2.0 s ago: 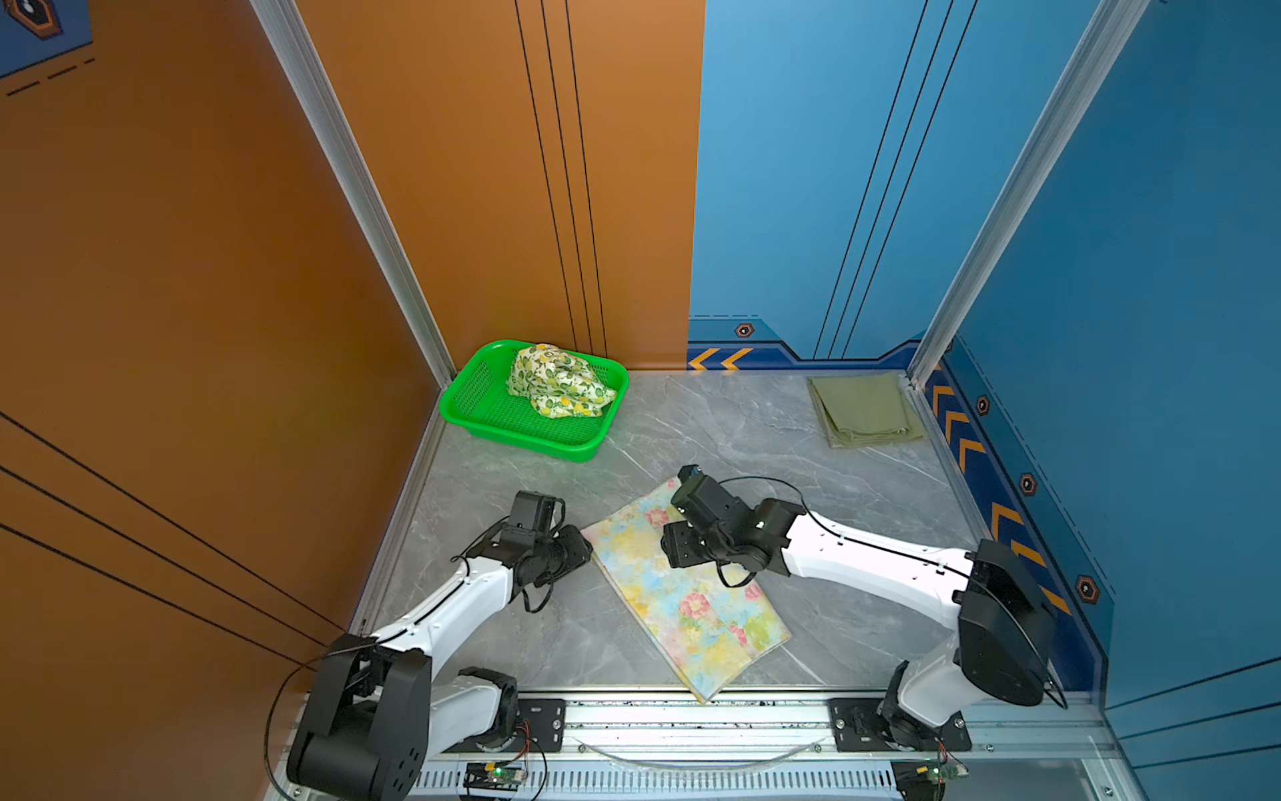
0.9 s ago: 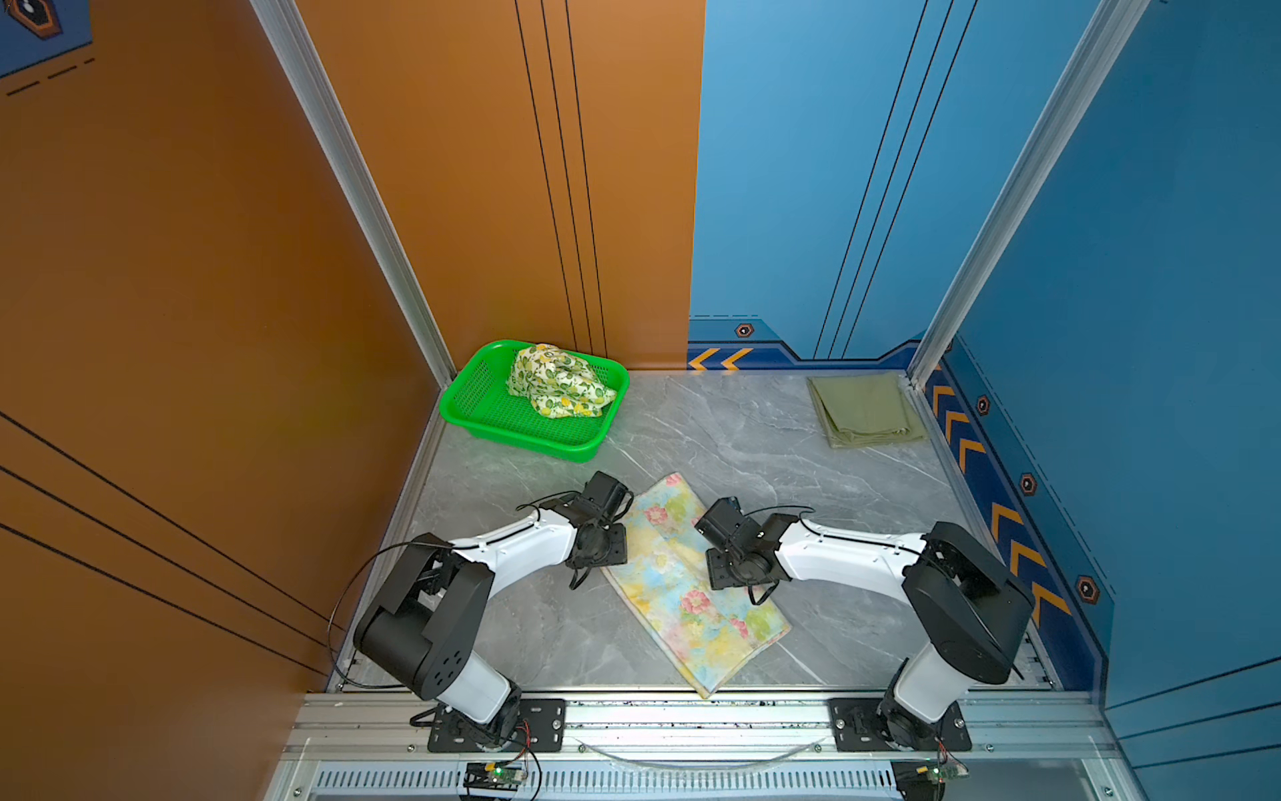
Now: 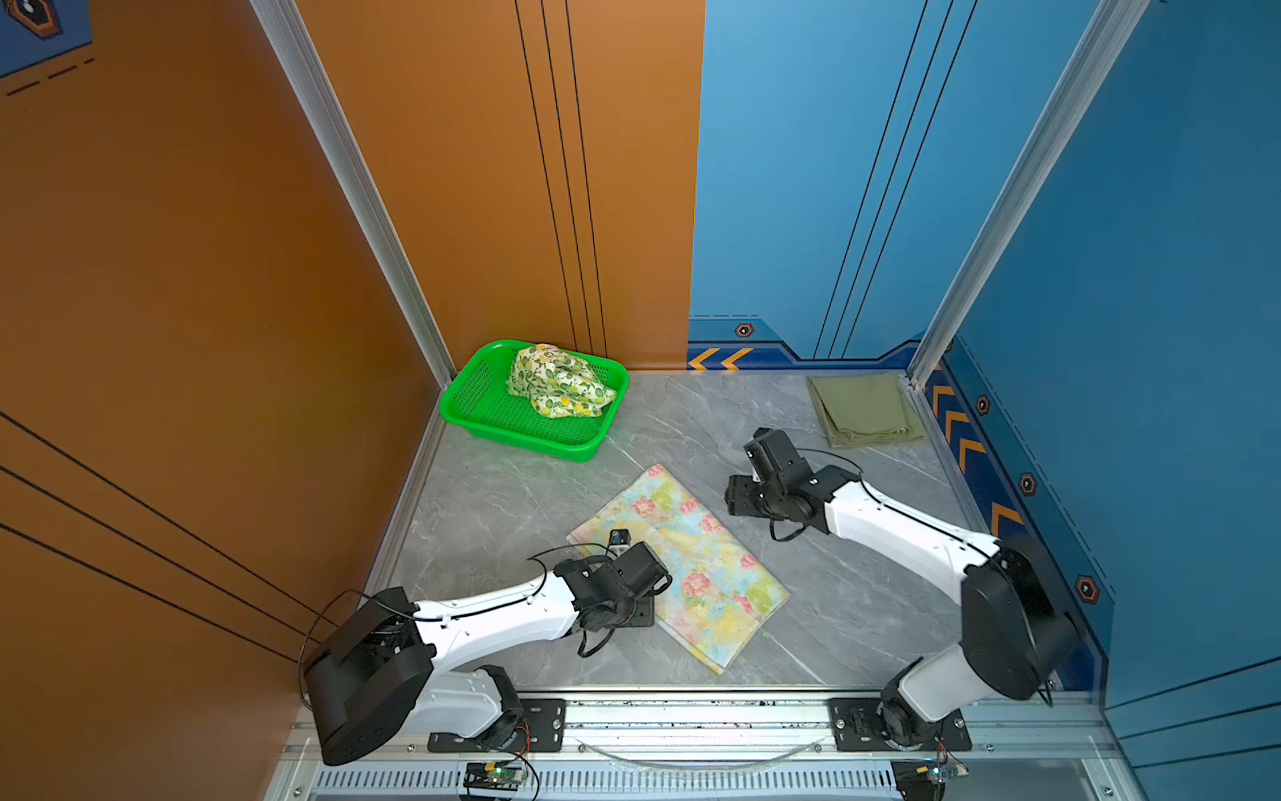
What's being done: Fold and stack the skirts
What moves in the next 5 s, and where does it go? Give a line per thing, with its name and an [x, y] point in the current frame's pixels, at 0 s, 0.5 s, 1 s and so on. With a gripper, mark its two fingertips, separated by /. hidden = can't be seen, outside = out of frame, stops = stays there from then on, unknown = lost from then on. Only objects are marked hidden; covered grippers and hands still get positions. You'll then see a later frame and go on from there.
pastel floral skirt: [679, 567] [679, 567] [679, 567] [679, 567] [679, 567] [685, 556] [703, 520] [707, 511] [706, 510] [704, 504] [705, 499]
robot's left gripper: [618, 607]/[649, 605] [614, 524]/[649, 521] [606, 517]/[641, 513] [604, 521]/[639, 517] [603, 523]/[638, 519] [600, 520]/[635, 515] [594, 520]/[629, 514] [601, 510]/[634, 506] [607, 507]/[634, 505] [620, 505]/[622, 505] [633, 503]/[634, 503]
robot's right gripper: [725, 496]/[755, 498] [755, 577]/[784, 591] [751, 602]/[776, 620] [743, 610]/[768, 629] [741, 618]/[760, 635] [752, 614]/[753, 615] [784, 522]/[802, 530] [791, 530]/[820, 542] [776, 533]/[794, 541] [781, 525]/[781, 525] [774, 493]/[775, 493]

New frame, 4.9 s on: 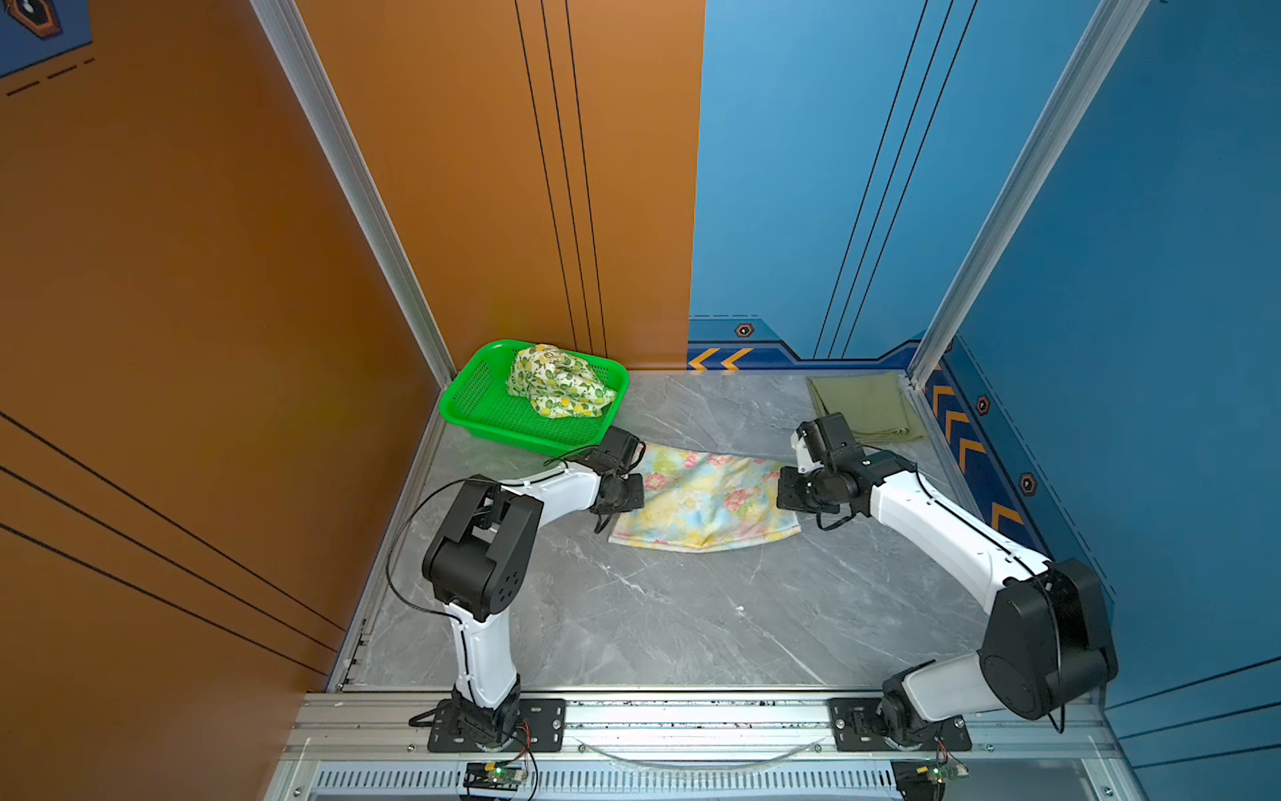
pastel floral skirt: [707, 499] [691, 502] [692, 508] [735, 517] [751, 522] stops
robot's left gripper: [630, 503]/[631, 503] [636, 505]/[637, 504] [639, 510]/[640, 510] [683, 534]/[691, 534] [681, 555]/[698, 553] [679, 538]/[693, 534] [684, 530]/[695, 526] [693, 524]/[701, 520] [698, 520]/[706, 516] stops
robot's right gripper: [781, 497]/[782, 497] [743, 490]/[744, 490] [661, 475]/[694, 480] [746, 450]/[780, 464] [734, 502]/[769, 501] [712, 523]/[750, 522] [715, 513]/[740, 515] [729, 505]/[729, 505] [719, 504]/[743, 502] [723, 508]/[733, 507] [730, 495]/[730, 495]

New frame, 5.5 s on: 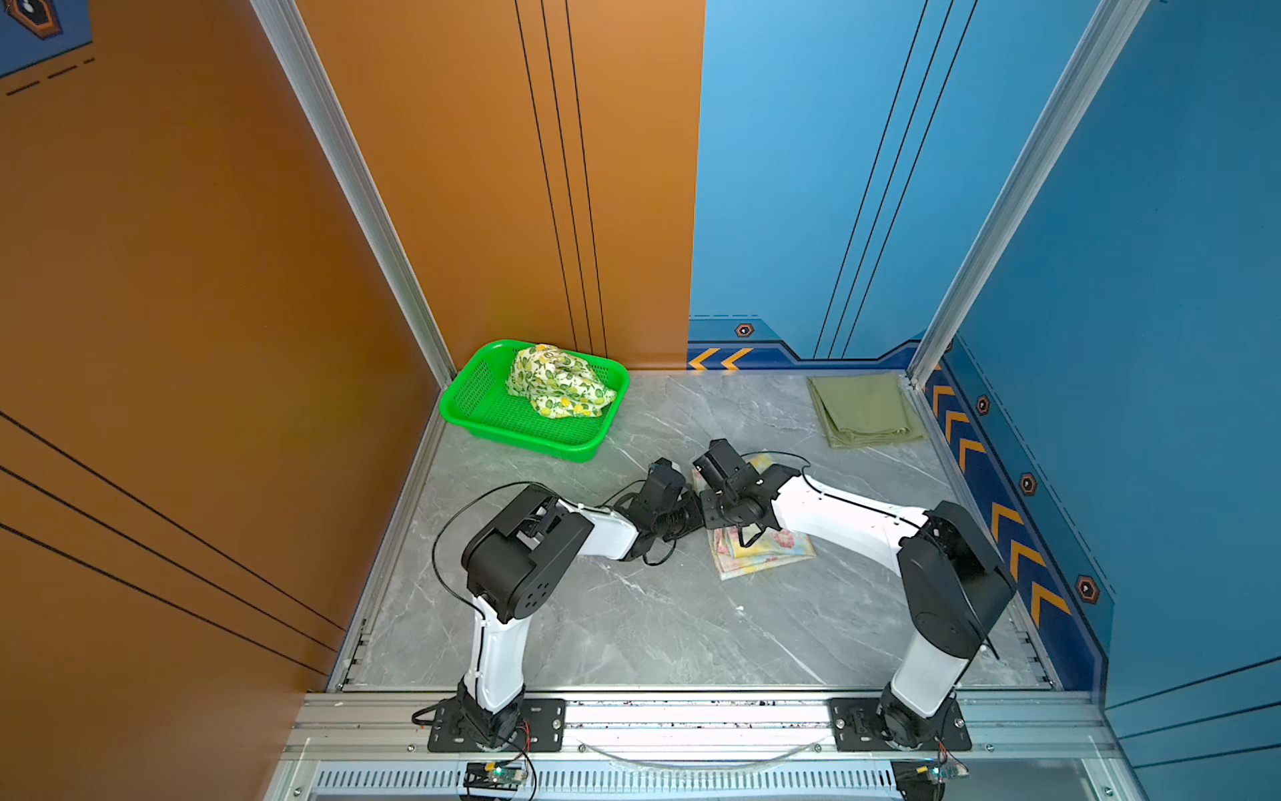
robot's left gripper: [706, 515]/[713, 512] [704, 516]/[711, 512] [700, 517]/[707, 513] [699, 517]/[702, 516] [699, 517]/[699, 517] [690, 521]/[691, 520] [707, 500]/[714, 499] [740, 491]/[747, 492] [706, 486]/[711, 486] stops
robot's right gripper: [716, 508]/[719, 508] [713, 497]/[739, 495] [718, 511]/[742, 509] [732, 502]/[732, 502] [711, 500]/[713, 500] [727, 474]/[753, 479] [803, 477]/[826, 490] [830, 475]/[852, 492] [782, 469]/[807, 478] [743, 467]/[765, 470] [751, 465]/[775, 467]

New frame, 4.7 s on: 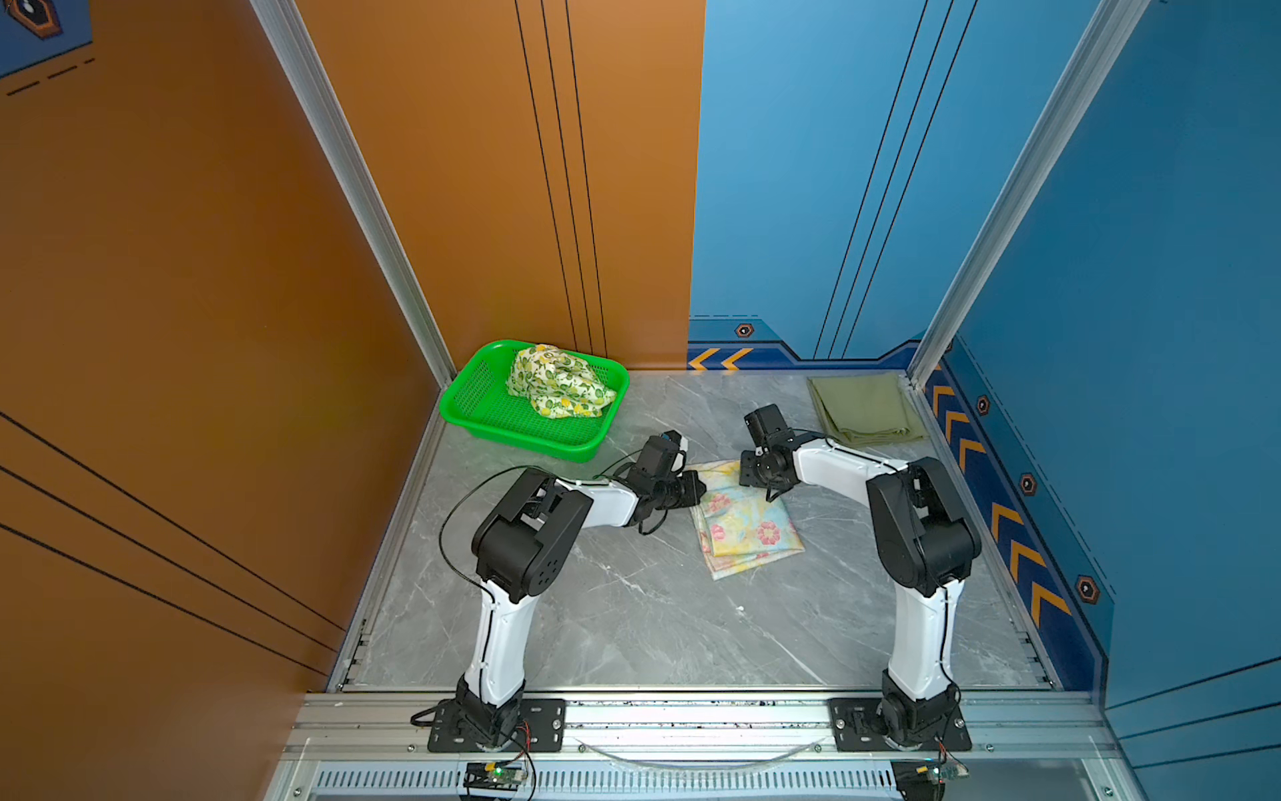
pastel floral skirt: [743, 515] [741, 515] [739, 516] [739, 517] [739, 517] [735, 513] [735, 513] [734, 512] [731, 508] [739, 505] [786, 460]
robot's left gripper: [701, 490]/[705, 489] [701, 493]/[705, 492] [701, 494]/[705, 493] [706, 489]/[722, 488] [727, 471]/[746, 475] [716, 483]/[733, 487] [718, 484]/[734, 488] [718, 486]/[733, 489] [718, 486]/[733, 490] [719, 491]/[734, 494] [699, 468]/[721, 469]
robot's right gripper: [744, 474]/[766, 477] [758, 470]/[783, 472] [760, 533]/[785, 534] [764, 506]/[798, 513] [779, 515]/[810, 537] [763, 530]/[789, 558] [745, 545]/[768, 577] [728, 528]/[743, 564] [730, 508]/[733, 538] [752, 522]/[752, 523] [826, 455]/[826, 456]

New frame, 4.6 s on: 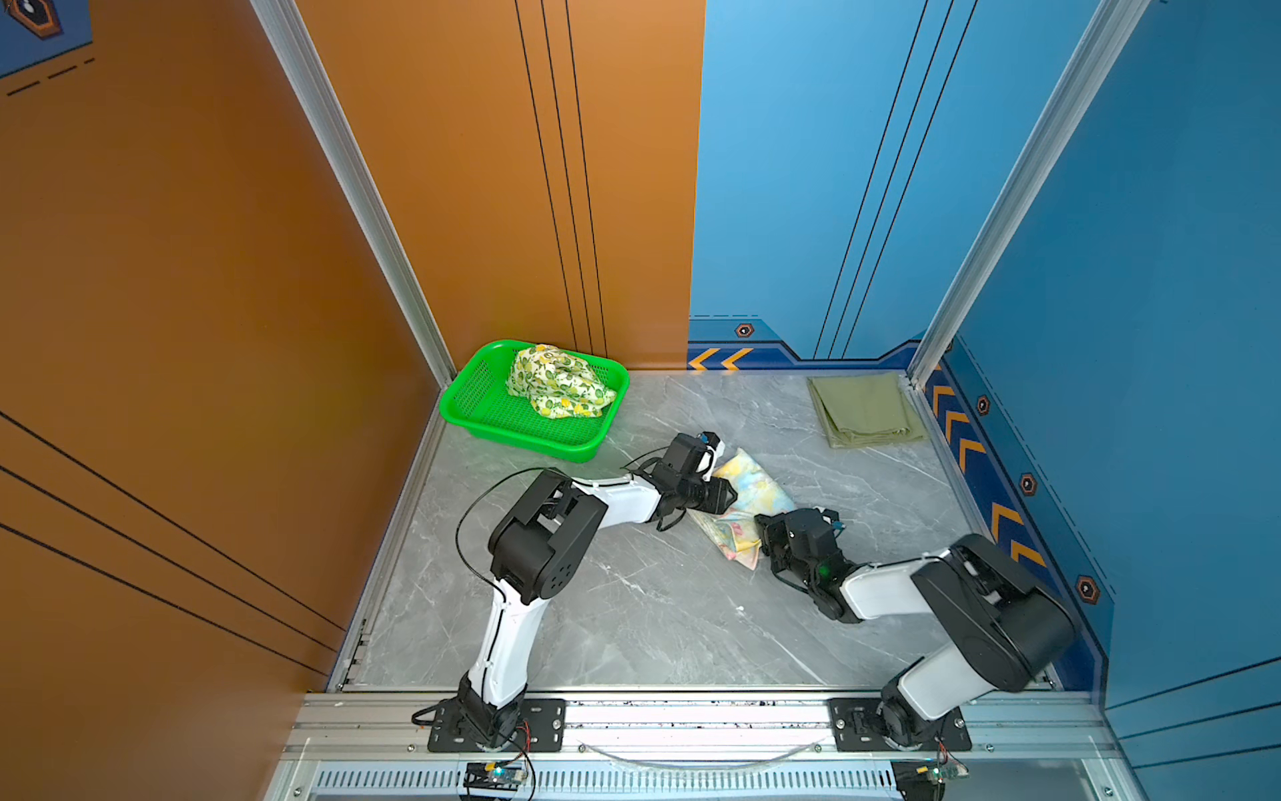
pastel floral skirt: [741, 505] [797, 449] [853, 393] [864, 386] [862, 390] [861, 395] stops
lemon print skirt: [558, 382] [558, 382] [558, 382] [558, 382] [558, 382] [558, 382] [558, 382] [558, 382] [558, 382] [557, 382] [548, 358]
robot's left gripper: [718, 493]/[735, 496] [697, 461]/[720, 462] [697, 472]/[719, 473] [705, 480]/[726, 479] [710, 483]/[729, 482] [719, 494]/[739, 493] [717, 499]/[736, 499] [696, 473]/[724, 472] [549, 403]/[594, 387] [533, 399]/[563, 377] [552, 366]/[554, 365]
robot's right gripper: [758, 518]/[758, 520] [842, 448]/[842, 450] [900, 369]/[900, 371] [876, 328]/[876, 330] [873, 402]/[873, 408] [891, 381]/[897, 417] [871, 358]/[882, 377] [840, 394]/[858, 412] [781, 365]/[824, 379] [716, 430]/[758, 434] [729, 413]/[769, 420]

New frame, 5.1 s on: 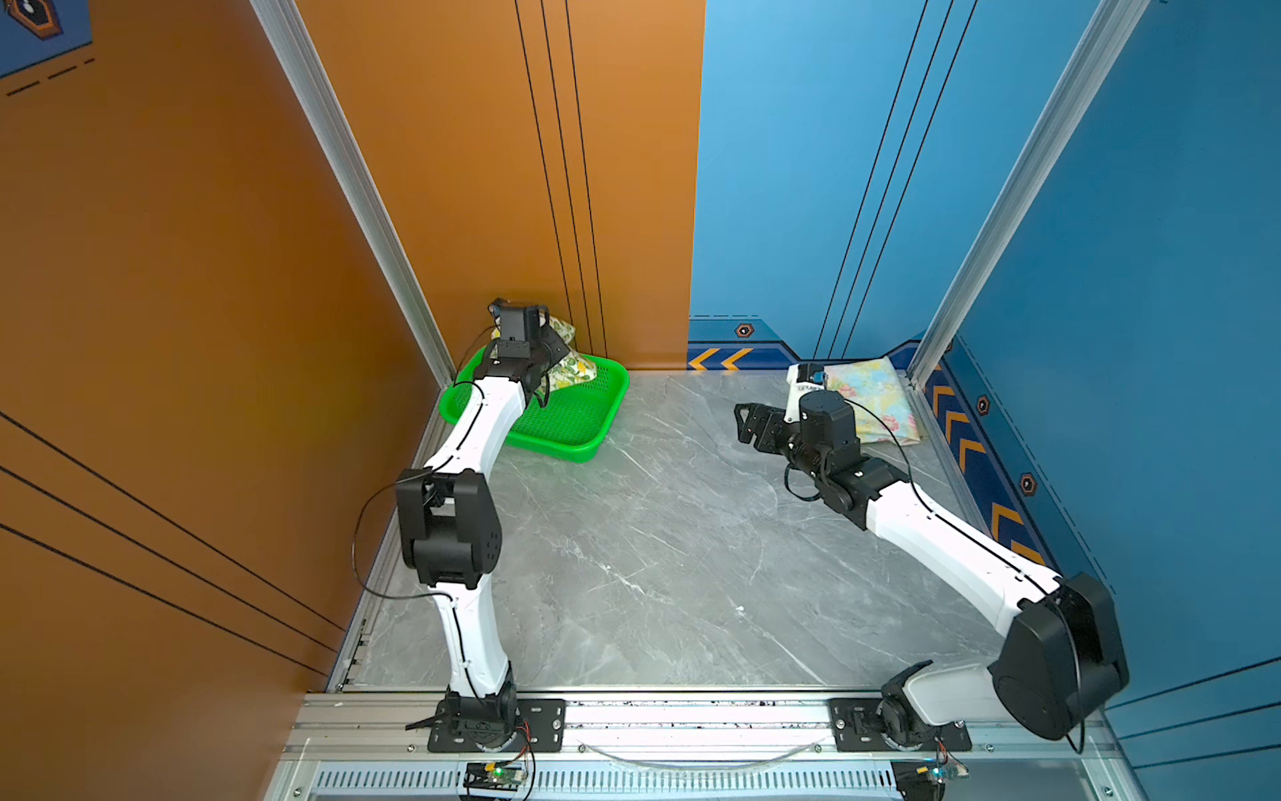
lemon print skirt: [546, 352] [672, 346] [751, 505] [751, 504] [751, 503] [751, 503] [753, 503] [754, 503] [759, 504] [764, 505] [755, 489]
robot's left gripper: [552, 343]/[554, 342] [678, 354]/[686, 352] [633, 509]/[680, 499] [614, 537]/[664, 532] [609, 536]/[657, 529] [620, 523]/[664, 511] [639, 514]/[678, 497] [645, 514]/[680, 497] [645, 524]/[672, 514] [666, 515]/[667, 515] [635, 409]/[636, 408]
robot's right gripper: [737, 408]/[777, 416] [818, 412]/[862, 427] [797, 505]/[846, 513] [781, 569]/[821, 578] [766, 569]/[793, 581] [776, 558]/[776, 558] [805, 522]/[806, 522] [826, 519]/[826, 519] [834, 516]/[834, 516] [841, 498]/[841, 499] [887, 425]/[887, 425]

